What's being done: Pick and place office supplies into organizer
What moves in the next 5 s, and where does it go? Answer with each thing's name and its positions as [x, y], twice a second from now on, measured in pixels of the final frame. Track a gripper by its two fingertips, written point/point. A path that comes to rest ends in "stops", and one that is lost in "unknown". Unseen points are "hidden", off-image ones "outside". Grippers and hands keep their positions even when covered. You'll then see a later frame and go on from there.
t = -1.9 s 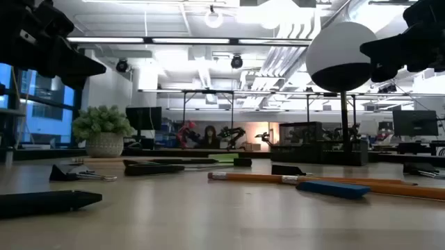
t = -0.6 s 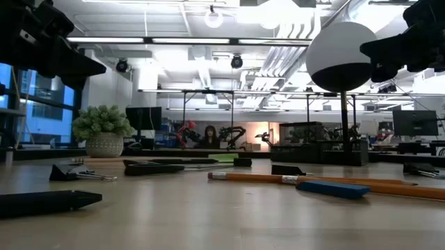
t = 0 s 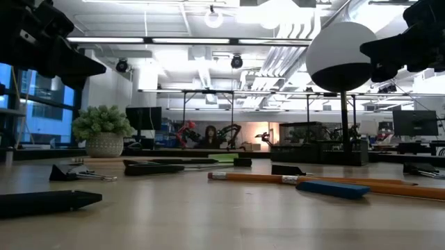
robot's left gripper: [104, 70]/[103, 70] [104, 70]/[103, 70] [104, 71]/[103, 70] [104, 71]/[103, 70] [104, 70]/[104, 69] [106, 60]/[106, 60] [110, 27]/[109, 26] outside outside outside outside
robot's right gripper: [362, 47]/[362, 47] [362, 47]/[362, 47] [362, 47]/[362, 47] [362, 47]/[362, 47] [362, 47]/[362, 47] [362, 47]/[362, 47] [358, 49]/[358, 49] [351, 54]/[351, 54] [348, 43]/[348, 43] [344, 44]/[344, 44] [306, 22]/[306, 22]

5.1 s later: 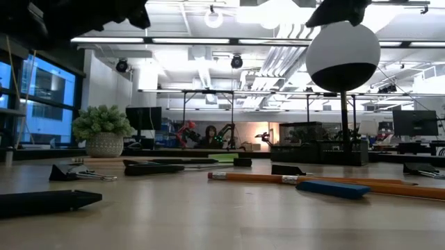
black binder clip: [421, 170] [421, 170] [421, 170] [421, 170] [421, 170] [421, 170] [421, 170] [421, 170] [417, 169] [410, 168] [364, 146]
robot's left gripper: outside outside outside [189, 5]/outside [189, 10]/outside stops
robot's right gripper: [304, 28]/[305, 28] [366, 71]/[372, 76] [416, 100]/[429, 101] [435, 118]/outside [423, 149]/outside [407, 160]/[435, 159] [417, 176]/outside [406, 176]/[437, 174] [412, 176]/[439, 175] [398, 174]/[416, 173] [348, 149]/[363, 150]

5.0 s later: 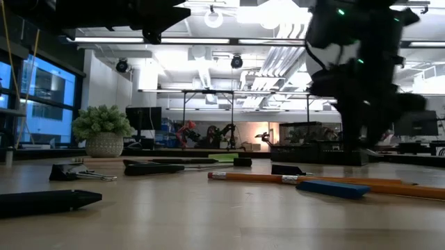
black binder clip: [364, 146] [295, 100] [292, 107] [289, 116] [290, 128] [289, 129] hidden hidden hidden hidden hidden
robot's left gripper: [189, 11]/outside [189, 11]/[186, 0] [189, 13]/[186, 2] [189, 16]/[185, 5] [189, 16]/[185, 6] [189, 16]/[185, 6] [189, 24]/[187, 16] [189, 26]/[187, 18] [189, 26]/[187, 19] [189, 27]/[187, 20] [189, 30]/[188, 23]
robot's right gripper: [348, 149]/[363, 150] [286, 101]/[294, 101] [284, 100]/[290, 98] [288, 121]/[293, 116] [289, 130]/[293, 124] [287, 133]/[294, 124] [272, 110]/[281, 105] [277, 101]/[286, 98] [278, 138]/[287, 131] [287, 139]/[295, 131] [247, 98]/[258, 99]

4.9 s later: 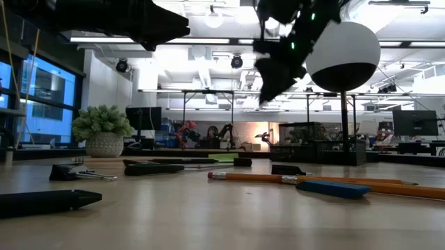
black-handled scissors: [174, 167] [174, 167] [174, 167] [174, 167] [174, 167] [174, 167] [174, 167] [174, 167] [176, 166] [201, 129] [248, 74]
robot's left gripper: [189, 30]/[188, 24] [185, 38]/[185, 32] [163, 55]/[162, 49] [145, 87]/[145, 83] [137, 98]/[138, 94] [141, 93]/[142, 89] [147, 83]/[148, 78] stops
robot's right gripper: [257, 104]/[266, 102] [233, 95]/[243, 97] [208, 103]/[213, 104] [170, 114]/[169, 112] [159, 153]/[155, 147] [158, 152]/[157, 151] [155, 158]/[152, 154] [158, 171]/[156, 167] [159, 182]/[159, 182] [176, 119]/[175, 118] [232, 58]/[232, 58]

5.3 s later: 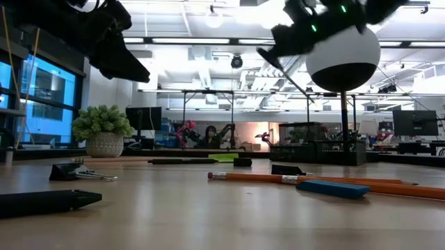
black-handled scissors: [282, 72] [292, 78] [288, 89] [280, 100] [279, 111] [282, 119] [282, 119] [282, 119] [282, 119] [283, 118] [278, 110]
robot's left gripper: [149, 80]/[149, 76] [152, 76]/[152, 71] stops
robot's right gripper: [264, 57]/[264, 57] [279, 62]/[279, 62] [273, 74]/[273, 74] [272, 89]/[272, 89] [271, 92]/[275, 92] [265, 72]/[269, 72] [273, 100]/[277, 98] [277, 104]/[281, 103] [278, 105]/[283, 104] [280, 104]/[281, 104] [276, 95]/[277, 95]

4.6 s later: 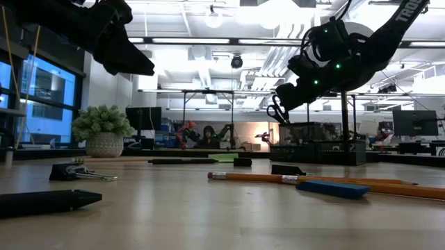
black-handled scissors: [284, 118] [277, 108] [285, 115] [286, 123] stops
robot's right gripper: [280, 104]/[282, 104] [272, 93]/[273, 93] [279, 102]/[280, 101] [283, 107]/[288, 105] [259, 97]/[264, 96] [236, 122]/[239, 123] [221, 119]/[223, 119] [206, 133]/[207, 132] [234, 149]/[232, 147] [230, 146]/[229, 142] [242, 157]/[241, 153]

